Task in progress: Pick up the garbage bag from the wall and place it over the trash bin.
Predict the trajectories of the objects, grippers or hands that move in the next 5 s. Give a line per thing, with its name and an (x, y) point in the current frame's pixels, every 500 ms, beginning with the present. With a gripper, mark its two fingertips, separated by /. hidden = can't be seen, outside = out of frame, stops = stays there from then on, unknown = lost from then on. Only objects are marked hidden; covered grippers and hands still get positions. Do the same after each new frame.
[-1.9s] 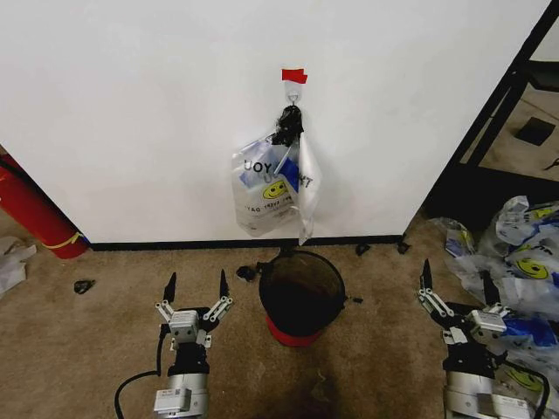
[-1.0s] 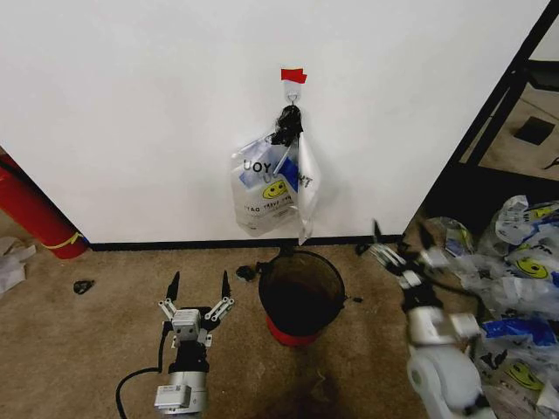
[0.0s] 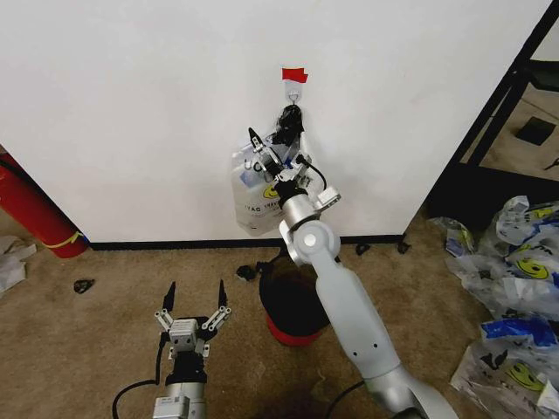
robot's right gripper: (269, 147)/(254, 131) (283, 148)/(269, 130) (292, 143)/(279, 125) (288, 148)/(275, 131) (281, 146)/(267, 129) (286, 149)/(273, 131) (287, 140)/(274, 122) (289, 135)/(282, 125) (288, 133)/(288, 133) (289, 139)/(288, 139) (285, 184)/(285, 184)

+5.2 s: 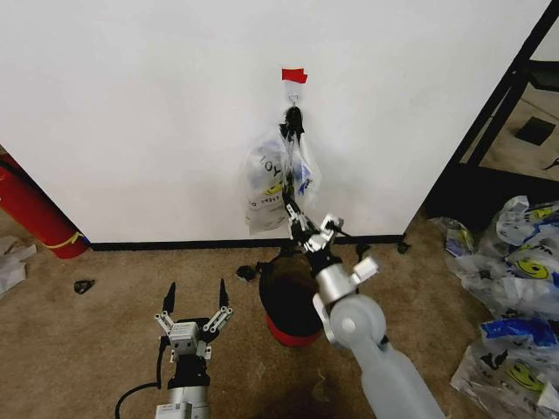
translucent smiley plastic bag with blue tape: (281, 180) (285, 188) (298, 209) (296, 216) (308, 223) (301, 201) (298, 201) (300, 201) (302, 201) (302, 201) (297, 200)
robot's left gripper: (177, 284)/(221, 281) (178, 281)/(223, 278) (179, 278)/(223, 276) (180, 276)/(224, 275) (182, 275)/(226, 275) (193, 267)/(236, 270) (245, 231)/(284, 240) (295, 214)/(330, 226) (291, 209)/(315, 221) (294, 216)/(300, 219) (293, 211)/(293, 211)
robot's right gripper: (286, 197)/(286, 197) (292, 243)/(292, 243) (296, 284)/(296, 284) (303, 316)/(302, 316) (316, 341)/(316, 341) (336, 278)/(336, 278) (321, 254)/(321, 254) (332, 259)/(331, 259) (339, 257)/(339, 257) (338, 258)/(338, 258) (346, 257)/(342, 257)

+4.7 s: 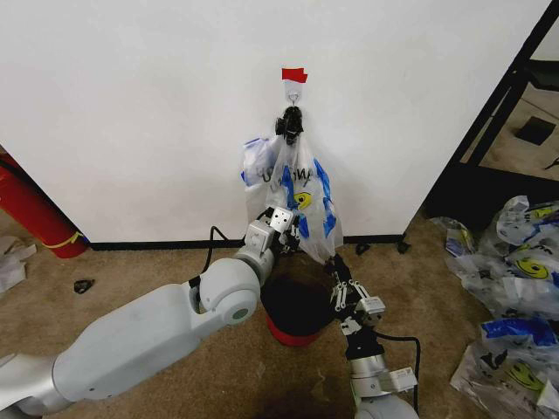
translucent smiley plastic bag with blue tape: (303, 201) (293, 200) (288, 199) (289, 200) (290, 200) (293, 203) (298, 218) (302, 232) (302, 225) (301, 214) (301, 210)
robot's left gripper: (297, 217)/(298, 217) (284, 206)/(284, 206) (273, 212)/(274, 212) (278, 211)/(278, 211) (282, 209)/(282, 209) (273, 210)/(274, 210) (256, 229)/(256, 229) (247, 242)/(248, 242) (227, 210)/(227, 210) (208, 186)/(208, 186) (215, 188)/(216, 188)
robot's right gripper: (337, 258)/(337, 258) (359, 268)/(346, 271) (390, 238)/(361, 238) (341, 208)/(319, 208) (316, 209)/(308, 208) (319, 208)/(319, 208) (345, 230)/(345, 230) (361, 246)/(361, 246) (375, 208)/(375, 208) (376, 200)/(376, 200) (373, 215)/(373, 215)

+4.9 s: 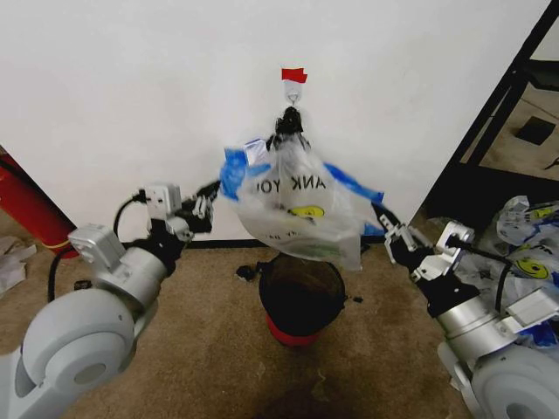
translucent smiley plastic bag with blue tape: (300, 204) (302, 231) (303, 257) (304, 280) (303, 289) (302, 298) stops
robot's left gripper: (216, 181)/(216, 181) (230, 213)/(230, 213) (250, 247)/(250, 247) (264, 274)/(264, 274) (251, 281)/(251, 281) (241, 304)/(241, 304) (247, 319)/(247, 319) (250, 321)/(250, 321) (249, 314)/(249, 314) (253, 315)/(253, 315) (236, 315)/(248, 315)
robot's right gripper: (376, 204)/(375, 204) (363, 231)/(362, 231) (355, 249)/(355, 249) (353, 262)/(353, 262) (348, 279)/(348, 279) (359, 303)/(359, 303) (363, 306)/(363, 306) (356, 299)/(356, 299) (351, 289)/(351, 289) (349, 288)/(349, 288) (364, 288)/(354, 286)

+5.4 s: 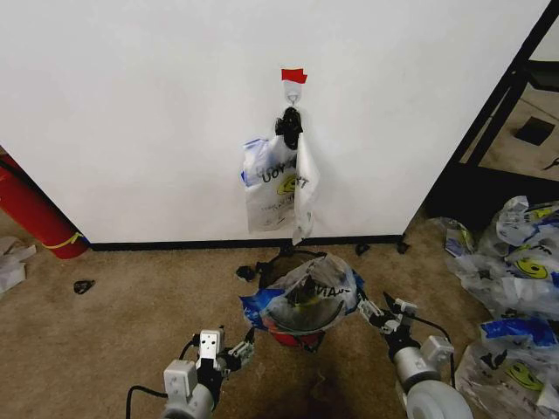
translucent smiley plastic bag with blue tape: (305, 299) (306, 299) (306, 299) (306, 299) (306, 295) (301, 291) (283, 287) (276, 293) (277, 301) stops
black and red trash bin: (301, 297) (301, 297) (301, 297) (301, 297) (299, 294) (293, 290) (277, 291) (266, 295) (269, 303) stops
robot's left gripper: (224, 328)/(253, 329) (217, 292)/(255, 293) (242, 256)/(272, 258) (261, 262)/(285, 268) (271, 270)/(279, 272) (265, 259)/(266, 259) (241, 276)/(241, 275) (227, 288)/(228, 288) (230, 299)/(235, 295) (217, 285)/(241, 276) (203, 268)/(241, 266)
robot's right gripper: (383, 293)/(360, 287) (419, 285)/(385, 277) (430, 280)/(388, 280) (441, 281)/(398, 279) (444, 281)/(401, 278) (444, 281)/(401, 277) (439, 276)/(398, 270) (436, 276)/(395, 270) (432, 276)/(391, 271) (416, 278)/(377, 274) (346, 286)/(313, 283)

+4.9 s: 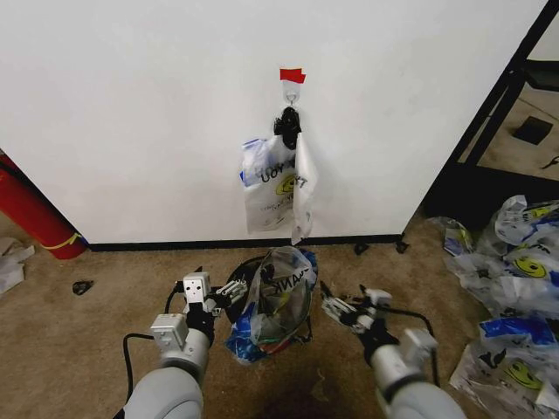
translucent smiley plastic bag with blue tape: (275, 301) (276, 301) (276, 301) (274, 304) (270, 308) (278, 298) (286, 300) (274, 308) (272, 312) stops
black and red trash bin: (267, 304) (267, 304) (267, 304) (265, 305) (261, 306) (270, 297) (278, 299) (265, 306) (262, 309) stops
robot's left gripper: (203, 268)/(241, 266) (204, 256)/(242, 259) (204, 254)/(242, 258) (203, 256)/(241, 259) (204, 258)/(242, 261) (208, 258)/(245, 259) (246, 244)/(280, 258) (240, 250)/(268, 271) (247, 256)/(266, 270) (260, 266)/(264, 269) (251, 263)/(251, 263)
robot's right gripper: (357, 286)/(324, 283) (327, 296)/(295, 290) (315, 310)/(287, 300) (305, 310)/(289, 303) (300, 309)/(299, 309) (306, 298)/(306, 298) (316, 297)/(316, 297) (302, 302)/(301, 302) stops

